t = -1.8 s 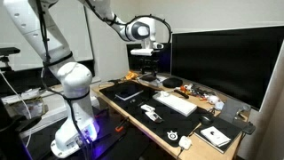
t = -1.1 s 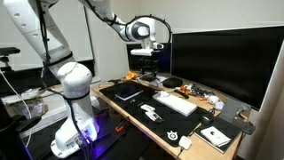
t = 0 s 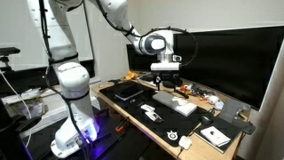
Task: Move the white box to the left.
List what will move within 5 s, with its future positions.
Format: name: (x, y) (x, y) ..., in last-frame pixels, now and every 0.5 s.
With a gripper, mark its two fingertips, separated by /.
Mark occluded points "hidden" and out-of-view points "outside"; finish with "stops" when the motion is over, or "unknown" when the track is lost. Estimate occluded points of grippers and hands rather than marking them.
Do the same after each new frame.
gripper: (175, 91)/(160, 91) (185, 96)/(169, 96) (195, 101)/(179, 103) (196, 102)/(179, 103) (197, 103)/(181, 104) (203, 107)/(187, 109) (213, 114)/(197, 117) (223, 124)/(206, 126) (223, 130)/(206, 132) (222, 131)/(206, 133) (222, 133)/(207, 135)

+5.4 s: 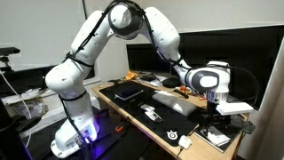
white box with logo: (215, 136) (215, 136) (217, 135) (218, 134) (219, 130) (214, 123) (202, 116) (186, 107) (187, 107) (184, 108) (172, 109)
gripper: (222, 133)/(207, 135) (222, 133)/(207, 136) (221, 134)/(207, 137) (222, 133)/(209, 136) (225, 127)/(211, 131) (221, 120)/(206, 124) (209, 113)/(194, 117) (193, 104)/(179, 107) (194, 106)/(179, 109) (192, 107)/(177, 109) (178, 110)/(164, 110)

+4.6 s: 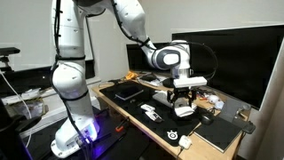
white box with logo: (183, 108) (169, 109) (162, 106) (156, 102) (151, 100) (148, 101) (142, 100) (141, 101) (142, 102) (144, 104) (145, 106)
gripper: (190, 107)/(175, 109) (176, 110)/(161, 110) (166, 107)/(152, 105) (158, 102)/(146, 99) (158, 101)/(146, 98) (156, 102)/(144, 99) (148, 102)/(137, 98) (148, 102)/(138, 98) (148, 106)/(139, 101) (150, 108)/(141, 103) (151, 109)/(142, 104)

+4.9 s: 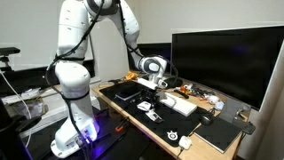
gripper: (151, 109)/(142, 104) (152, 109)/(143, 103) (153, 109)/(144, 103) (158, 110)/(147, 104) (162, 113)/(148, 108) (163, 116)/(148, 111) (160, 121)/(147, 113) (161, 124)/(149, 114) (158, 122)/(151, 114) (159, 119)/(158, 117) (163, 118)/(163, 118)

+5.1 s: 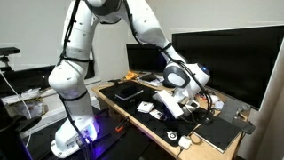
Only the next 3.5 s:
gripper: (163, 119)/(163, 119) (167, 122)/(167, 121) (168, 122)/(167, 120) (172, 124)/(165, 115) (170, 119)/(159, 108) (164, 110)/(151, 101) (156, 100)/(144, 94) (152, 90)/(141, 87)

